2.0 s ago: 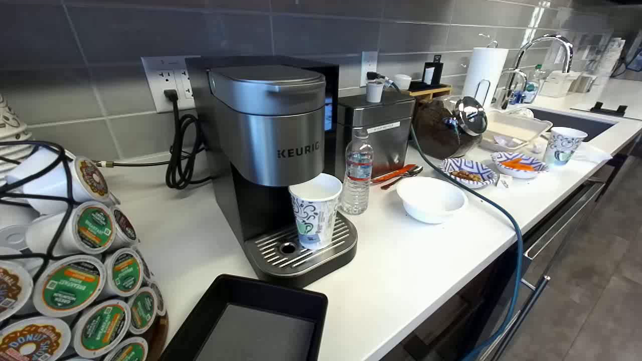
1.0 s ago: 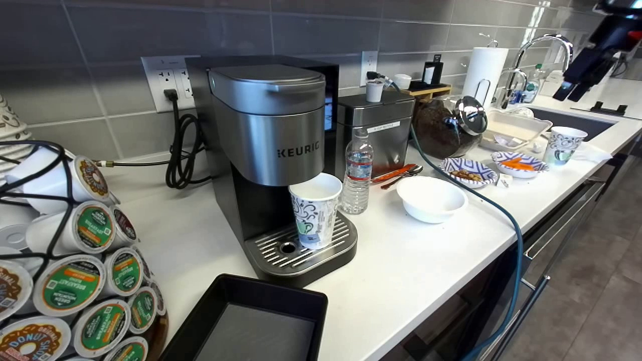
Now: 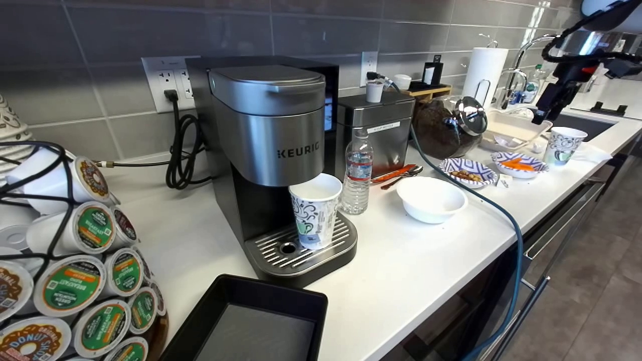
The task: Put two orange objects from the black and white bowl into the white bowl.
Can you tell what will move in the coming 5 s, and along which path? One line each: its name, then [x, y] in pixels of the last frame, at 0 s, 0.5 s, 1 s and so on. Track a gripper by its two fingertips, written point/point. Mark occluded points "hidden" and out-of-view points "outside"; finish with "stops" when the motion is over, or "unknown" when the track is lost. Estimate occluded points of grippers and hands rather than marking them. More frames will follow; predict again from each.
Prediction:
orange baby carrot: [513, 161] [513, 161] [513, 161] [513, 161] [513, 163] [513, 163] [513, 163] [518, 159] [499, 162] [476, 171] [467, 178]
gripper: [551, 120]/[537, 124] [541, 135]/[527, 142] [534, 144]/[523, 154] [516, 155]/[509, 164] [512, 159]/[507, 166] [510, 163]/[508, 165] [509, 162]/[507, 164] [517, 156]/[515, 159] [499, 155]/[499, 157] [474, 167]/[475, 170] [464, 174]/[467, 178]

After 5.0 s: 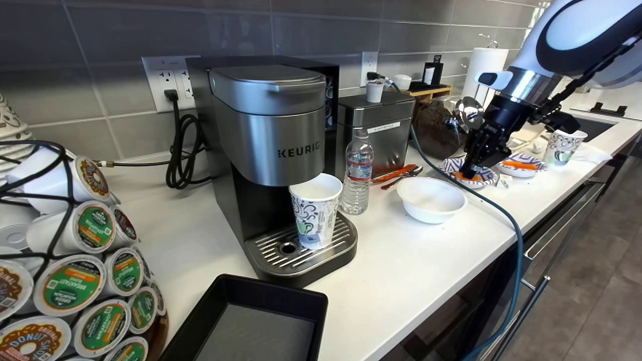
orange baby carrot: [467, 178] [452, 183] [436, 190] [418, 204] stops
gripper: [464, 174]/[467, 178] [449, 180]/[453, 184] [429, 182]/[432, 186] [427, 183]/[437, 196] [454, 155]/[468, 170] [506, 140]/[507, 150] [530, 135]/[523, 148] [531, 148]/[528, 158] [527, 154]/[524, 162] [529, 159]/[526, 166] [527, 164]/[527, 164]

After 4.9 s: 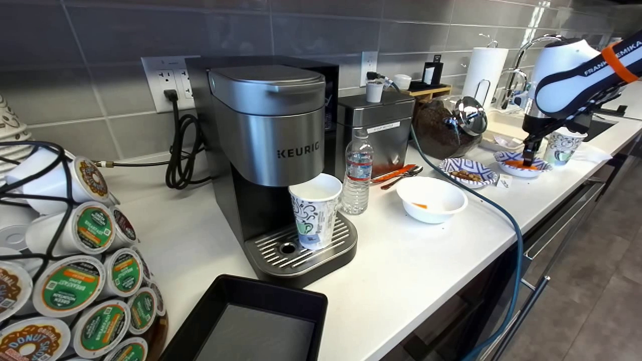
orange baby carrot: [517, 163] [517, 163] [517, 163] [516, 164] [519, 165] [521, 165] [519, 159] [517, 156] [507, 157] [479, 169] [447, 186]
gripper: [528, 164]/[528, 164] [522, 160]/[522, 160] [529, 155]/[524, 164] [531, 157]/[523, 170] [527, 169]/[521, 177] [520, 169]/[518, 171] [517, 160]/[515, 162] [515, 152]/[513, 154] [504, 154]/[505, 157] [471, 168]/[475, 172] [445, 180]/[450, 184]

